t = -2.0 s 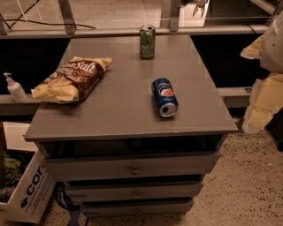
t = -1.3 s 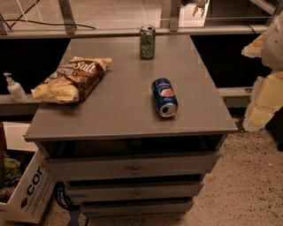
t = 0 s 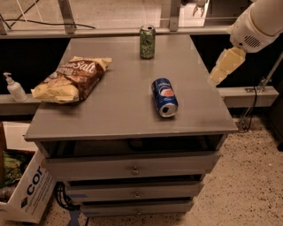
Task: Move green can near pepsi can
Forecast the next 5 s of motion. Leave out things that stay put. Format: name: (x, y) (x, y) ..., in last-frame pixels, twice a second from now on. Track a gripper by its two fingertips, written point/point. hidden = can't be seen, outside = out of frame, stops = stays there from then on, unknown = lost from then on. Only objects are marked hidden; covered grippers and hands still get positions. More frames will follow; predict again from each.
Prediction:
robot gripper: (211, 83)/(228, 30) (194, 76)/(217, 31) (189, 74)/(214, 31) (182, 73)/(203, 31) (168, 68)/(189, 29) (160, 61)/(182, 30) (152, 58)/(174, 31) (144, 56)/(164, 31) (137, 53)/(153, 32) (139, 46)/(147, 35) (143, 41)/(146, 34)

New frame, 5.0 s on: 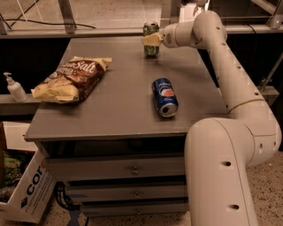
green can: (151, 39) (158, 40) (164, 42) (170, 45) (176, 49) (184, 57) (191, 66) (191, 67) (191, 72) (190, 77) (187, 85)
robot gripper: (143, 41)/(146, 34) (149, 42)/(152, 35) (156, 44)/(158, 37) (162, 47)/(165, 39) (168, 52)/(171, 44) (176, 60)/(178, 51) (183, 69)/(185, 59) (183, 70)/(185, 60) (184, 75)/(185, 65) (183, 81)/(185, 70) (181, 89)/(183, 77)

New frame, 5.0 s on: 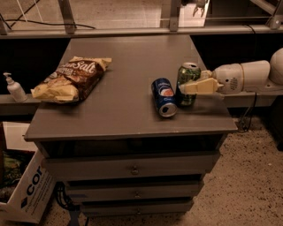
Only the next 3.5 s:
green can: (187, 85) (187, 85) (187, 88) (187, 91) (188, 92) stops
robot gripper: (181, 89)/(183, 77) (181, 89)/(183, 77) (182, 93)/(183, 79) (183, 101)/(180, 79) (187, 109)/(179, 75) (198, 112)/(185, 70) (214, 108)/(201, 63) (227, 100)/(216, 53)

